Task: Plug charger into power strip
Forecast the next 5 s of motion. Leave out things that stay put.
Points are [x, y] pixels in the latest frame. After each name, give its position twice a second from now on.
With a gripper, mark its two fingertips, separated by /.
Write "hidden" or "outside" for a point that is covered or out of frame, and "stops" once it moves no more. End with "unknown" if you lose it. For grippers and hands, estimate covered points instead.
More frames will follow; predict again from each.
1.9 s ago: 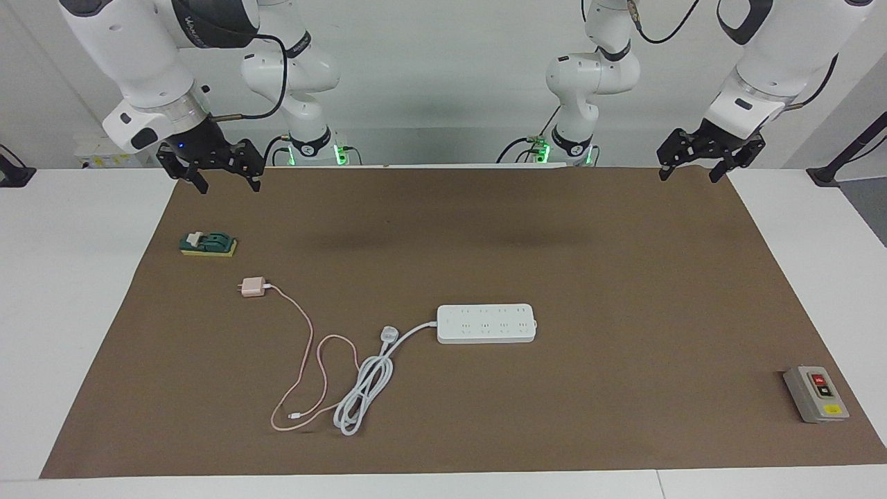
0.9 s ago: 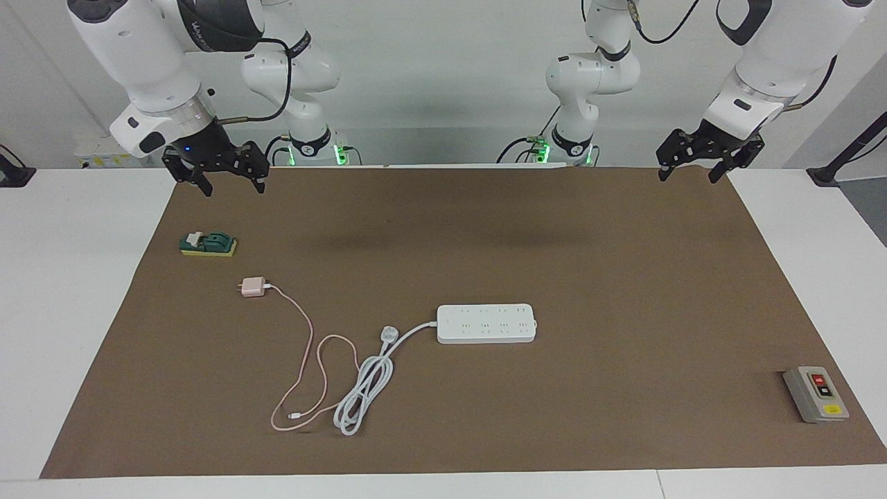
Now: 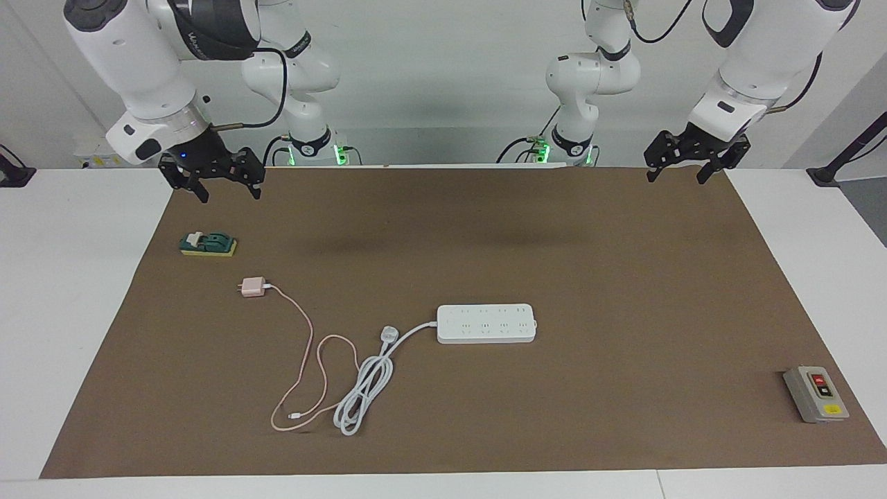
pink charger with cable: [252, 287] [252, 287] [252, 287] [252, 287] [252, 287] [252, 287] [252, 287] [252, 287] [253, 286] [258, 282] [269, 282]
robot's left gripper: [653, 179]/[699, 179] [653, 182]/[699, 182] [650, 215]/[697, 215] [624, 225]/[666, 226] [590, 222]/[624, 230] [549, 220]/[570, 239] [535, 209]/[543, 233] [495, 231]/[496, 254] [467, 227]/[466, 255] [461, 224]/[459, 251] [487, 229]/[481, 256]
robot's right gripper: [212, 196]/[252, 205] [238, 200]/[261, 223] [245, 232]/[260, 259] [250, 250]/[257, 281] [245, 265]/[244, 298] [255, 268]/[255, 301] [257, 266]/[257, 298] [251, 266]/[250, 297] [252, 267]/[252, 297] [259, 277]/[259, 293] [273, 275]/[272, 293]

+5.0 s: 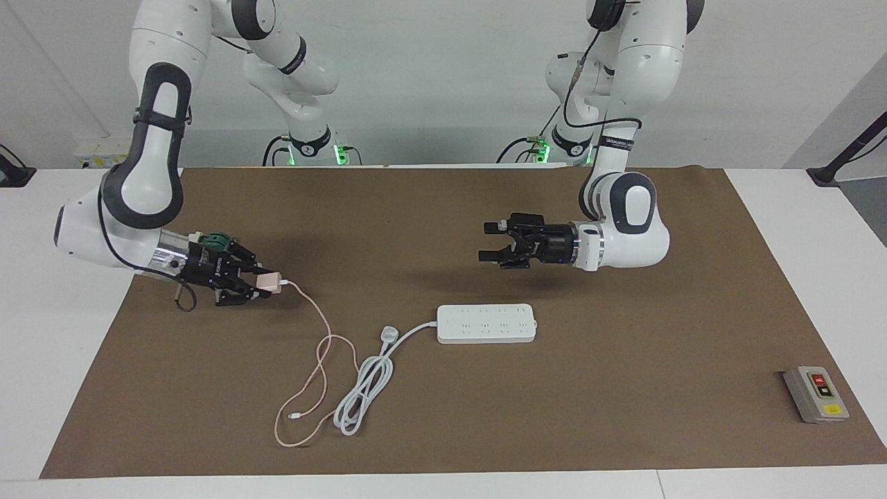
pink charger with cable: [268, 283] [311, 271] [346, 265] [395, 256] [420, 255] [432, 253] stops
robot's left gripper: [485, 229]/[480, 256] [493, 226]/[486, 253] [485, 228]/[480, 255] [470, 228]/[466, 256] [461, 233]/[459, 261] [452, 239]/[452, 267] [446, 239]/[447, 268] [446, 240]/[446, 268] [441, 255]/[441, 265] stops
robot's right gripper: [271, 276]/[270, 294] [315, 264]/[314, 283] [359, 253]/[359, 272] [401, 247]/[400, 266] [420, 249]/[419, 268] [434, 246]/[433, 265] [437, 245]/[437, 264] [440, 244]/[440, 262] [440, 244]/[439, 263] [439, 245]/[439, 263] [435, 239]/[433, 270]

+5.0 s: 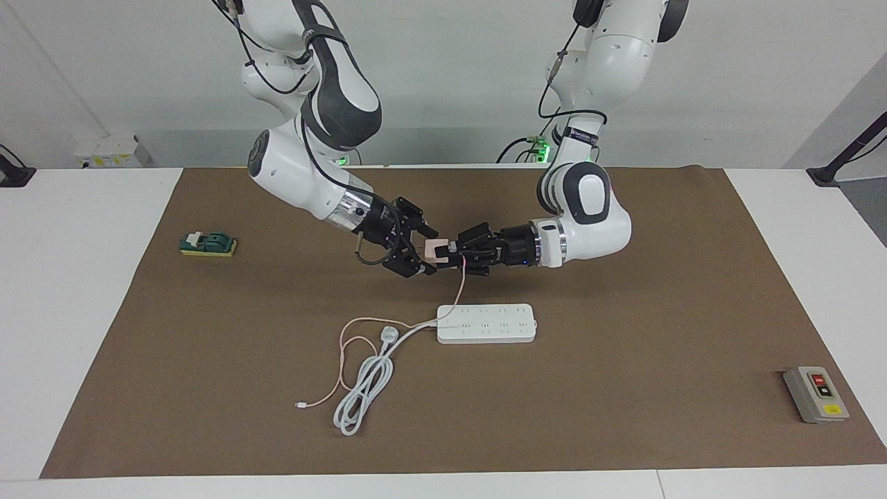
pink charger with cable: [437, 251] [446, 259] [500, 260] [556, 253] [618, 224] [682, 195] [726, 189] [777, 179] [843, 141] [837, 152] [773, 187]
robot's left gripper: [438, 254]/[439, 263] [447, 263]/[448, 272] [486, 267]/[490, 276] [569, 258]/[577, 264] [636, 213]/[646, 216] [685, 200]/[697, 200] [723, 196]/[736, 195] [794, 182]/[805, 179] [877, 123]/outside [852, 150]/[864, 143] [766, 202]/[770, 193]
robot's right gripper: [435, 239]/[434, 269] [414, 242]/[413, 278] [363, 236]/[372, 267] [307, 220]/[333, 241] [264, 213]/[298, 226] [267, 211]/[304, 222] [214, 204]/[256, 209] [195, 194]/[241, 197] [189, 198]/[237, 199] stops

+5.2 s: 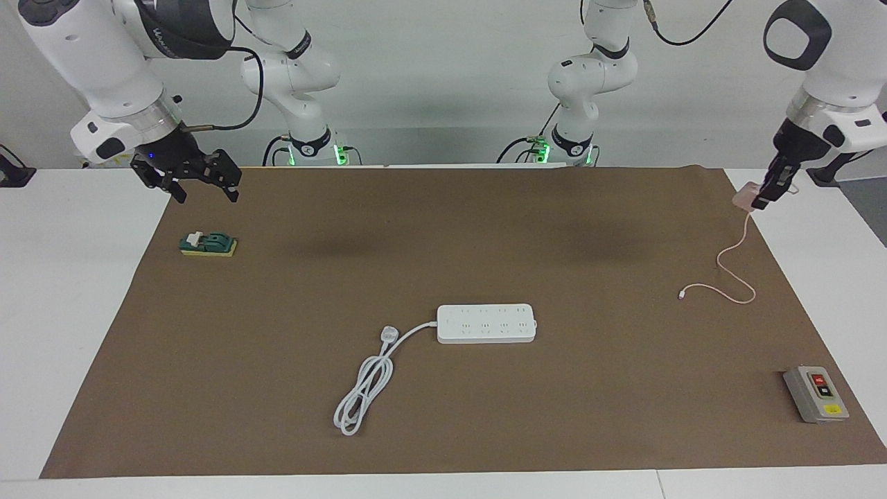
pink charger with cable: [746, 197] [616, 227] [584, 239] [550, 260] [542, 275] [531, 291] [530, 295] [525, 301] stops
robot's left gripper: [726, 217]/[728, 207] [627, 236]/[624, 226] [572, 257]/[570, 247] [561, 268]/[558, 257] [553, 280]/[551, 268] [542, 298]/[540, 285] [539, 307]/[536, 295] stops

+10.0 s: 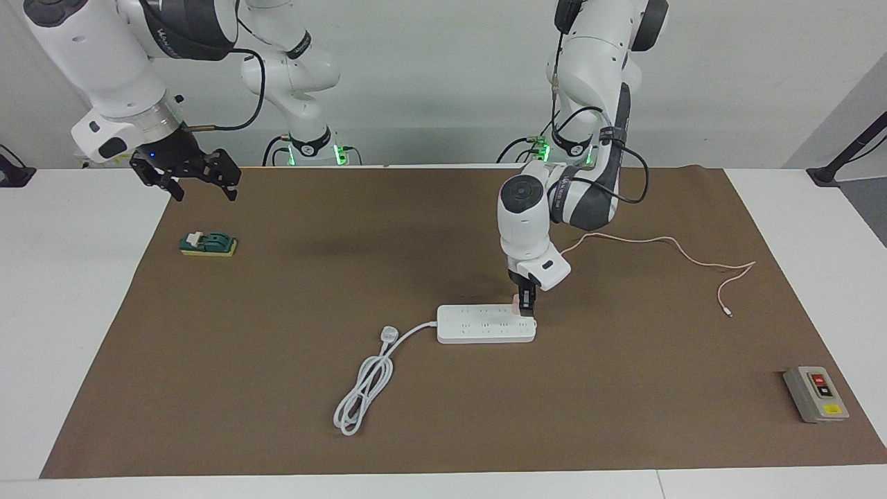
robot's left gripper: [540, 308]/[541, 283] [571, 274]/[573, 245] [641, 229]/[655, 204] [691, 189]/[719, 172] [689, 170]/[729, 161] [680, 171]/[722, 162] [676, 182]/[719, 175] [670, 181]/[715, 175] [665, 181]/[711, 176] stops

